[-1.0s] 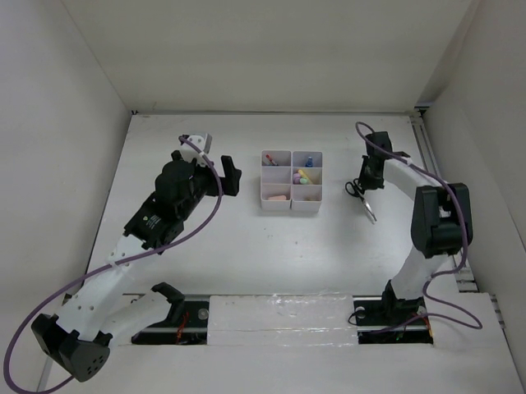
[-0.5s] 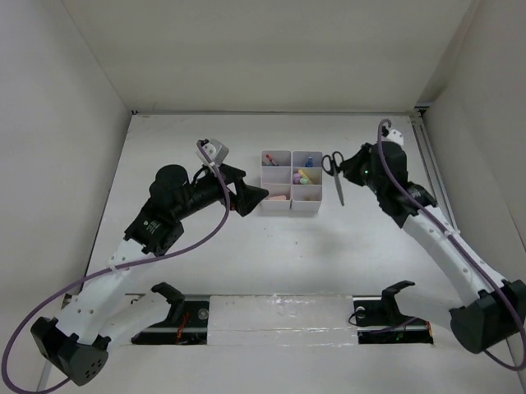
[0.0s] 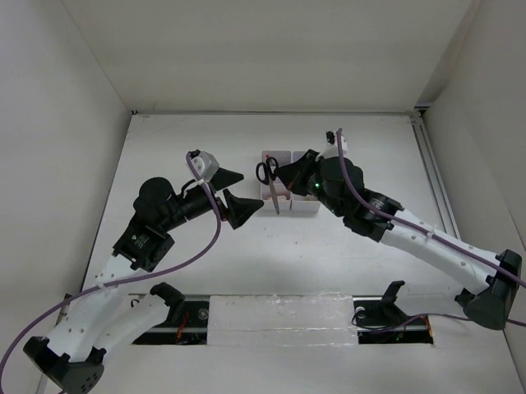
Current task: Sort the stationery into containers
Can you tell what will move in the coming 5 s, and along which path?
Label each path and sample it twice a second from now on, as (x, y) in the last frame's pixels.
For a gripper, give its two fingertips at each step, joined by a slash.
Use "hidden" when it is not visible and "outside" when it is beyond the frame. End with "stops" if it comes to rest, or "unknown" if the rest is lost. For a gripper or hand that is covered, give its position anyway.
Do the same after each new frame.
black-handled scissors: (270, 181) (253, 186) (245, 188) (241, 180) (246, 160) (272, 148) (277, 148) (280, 160) (275, 171) (263, 175) (263, 175)
robot's left gripper: (244, 176)/(263, 201) (235, 171)/(258, 194) (235, 172)/(251, 186) (241, 177)/(243, 178) (248, 152)/(250, 153) (275, 140)/(276, 141) (281, 142)/(282, 143) (284, 153)/(285, 154) (279, 163)/(286, 169) (258, 127)/(279, 144) (190, 133)/(217, 123)
robot's right gripper: (277, 169)/(277, 169) (261, 174)/(261, 174) (249, 179)/(249, 179) (244, 179)/(255, 179) (292, 183)/(311, 185) (346, 205)/(360, 206) (336, 219)/(351, 217) (333, 222)/(350, 218) (334, 220)/(352, 216) (332, 220)/(351, 215) (344, 206)/(370, 204)

